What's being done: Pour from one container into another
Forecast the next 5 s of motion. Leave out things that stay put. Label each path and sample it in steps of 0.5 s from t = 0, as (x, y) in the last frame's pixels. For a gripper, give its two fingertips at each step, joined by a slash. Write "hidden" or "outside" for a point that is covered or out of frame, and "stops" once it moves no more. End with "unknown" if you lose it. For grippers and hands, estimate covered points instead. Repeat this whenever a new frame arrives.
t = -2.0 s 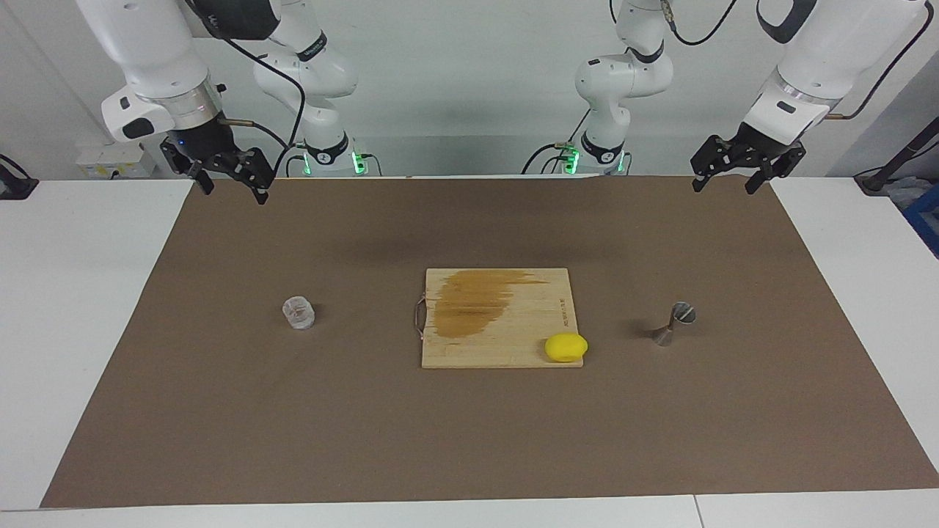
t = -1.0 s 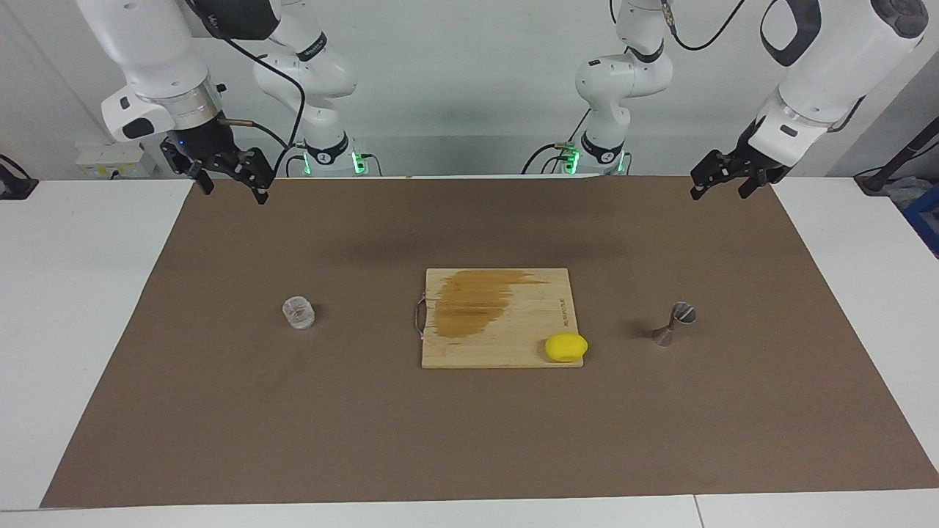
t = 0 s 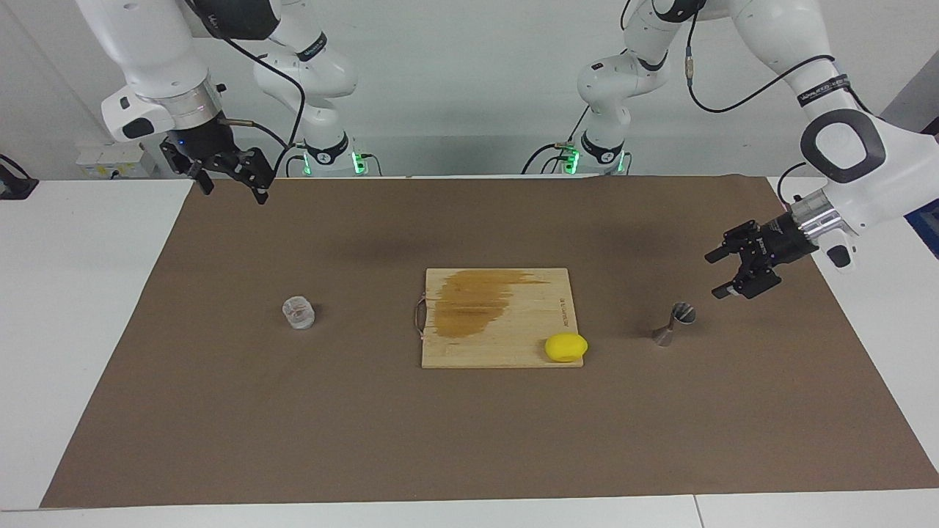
robot's left gripper: (716, 292)/(710, 260) (726, 297)/(696, 263) (712, 303)/(679, 272) (704, 315)/(669, 286) (700, 320)/(665, 291) (699, 322)/(665, 294) (696, 323)/(664, 298) (695, 323)/(665, 300) (692, 322)/(670, 305) (694, 322)/(673, 307) (687, 315)/(665, 298)

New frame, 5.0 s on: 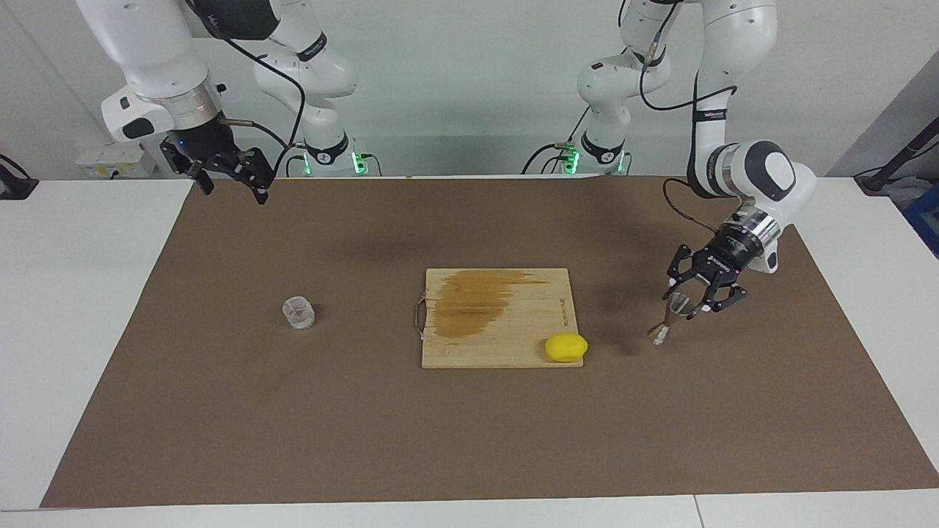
metal jigger: (669, 318) (570, 298) (489, 292) (478, 296) (466, 307) (460, 308) stops
robot's left gripper: (692, 317)/(670, 300) (590, 296)/(575, 275) (503, 291)/(487, 272) (482, 299)/(466, 281) (478, 309)/(461, 291) (471, 309)/(455, 292) (467, 308)/(452, 291) (468, 309)/(452, 292) (470, 310)/(452, 290) (479, 313)/(450, 281) (491, 294)/(457, 264)
robot's right gripper: (211, 190)/(262, 199) (211, 190)/(262, 199) (211, 190)/(262, 199) (211, 190)/(262, 199) (215, 192)/(267, 200) (219, 191)/(271, 197) (220, 193)/(269, 199) (221, 196)/(270, 201) (216, 208)/(255, 217) (235, 242)/(254, 266) (267, 281)/(263, 314)

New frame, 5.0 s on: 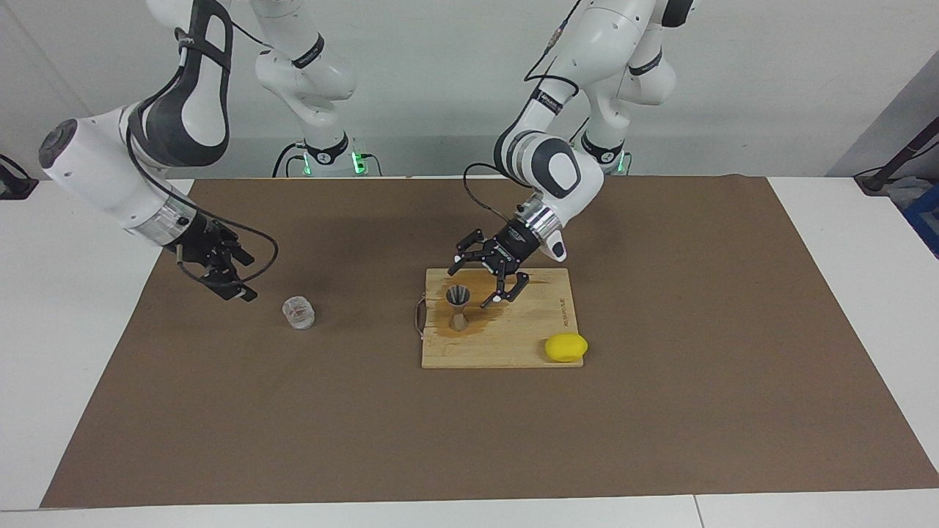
small clear glass: (298, 312) (298, 312) (298, 312) (298, 312) (298, 312) (303, 311) (315, 309) (327, 307) (362, 302) (396, 301) (422, 298)
robot's left gripper: (489, 297)/(456, 266) (495, 292)/(466, 263) (507, 295)/(490, 267) (511, 288)/(516, 268) (560, 292)/(580, 276) (629, 297)/(659, 284) (681, 279)/(719, 275) (702, 233)/(748, 231) (705, 203)/(752, 202) (704, 191)/(752, 191) (699, 188)/(746, 188)
robot's right gripper: (264, 277)/(261, 310) (269, 292)/(258, 327) (281, 292)/(269, 324) (293, 300)/(279, 331) (307, 300)/(291, 333) (312, 302)/(297, 334) (314, 312)/(306, 330) (339, 307)/(330, 327) (374, 302)/(368, 322) (405, 302)/(399, 323) (428, 299)/(424, 319)

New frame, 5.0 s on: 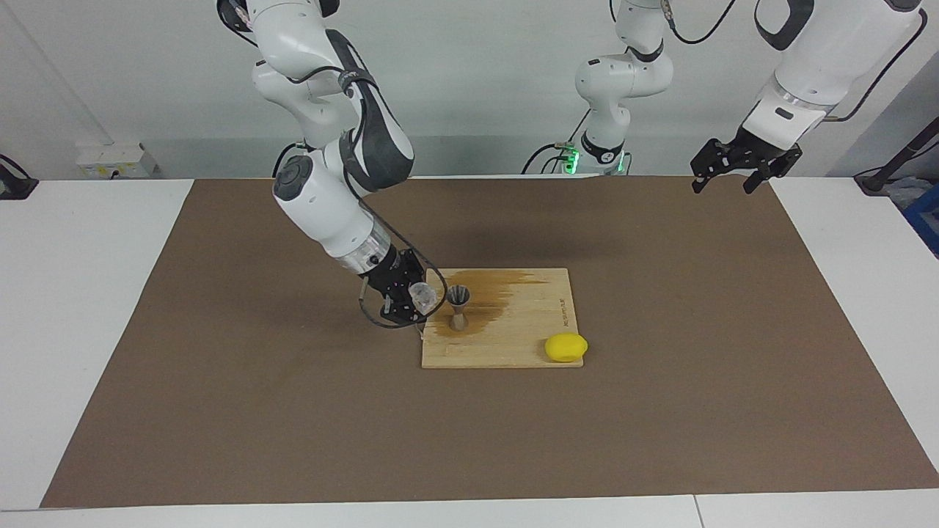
small clear glass: (423, 298) (436, 295) (433, 296) (433, 296) (432, 296) (432, 296) (435, 294) (434, 295) (432, 295) (423, 300) (393, 312)
robot's right gripper: (429, 299)/(425, 319) (437, 295)/(438, 314) (435, 295)/(438, 313) (434, 296)/(439, 313) (432, 297)/(439, 313) (434, 297)/(442, 312) (435, 296)/(444, 312) (434, 297)/(442, 313) (439, 296)/(444, 313) (430, 301)/(430, 319) (408, 313)/(404, 333)

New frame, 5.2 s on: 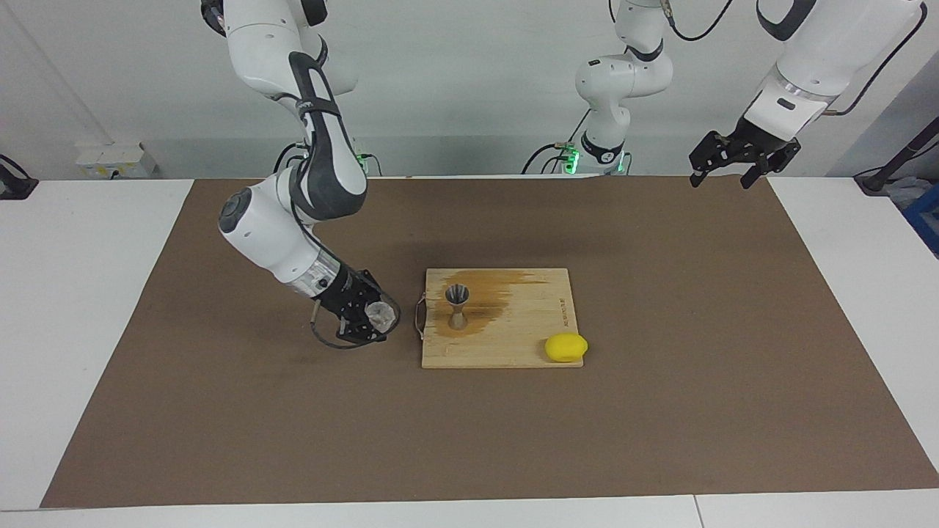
small clear glass: (380, 317) (340, 319) (310, 318) stops
robot's right gripper: (388, 318)/(384, 338) (353, 321)/(348, 340) (320, 318)/(316, 336) (325, 316)/(321, 335) (321, 309)/(313, 343) (301, 306)/(299, 338) (274, 297)/(292, 322) (283, 285)/(318, 299) (269, 242)/(311, 250) (224, 206)/(274, 215) (215, 197)/(267, 205)

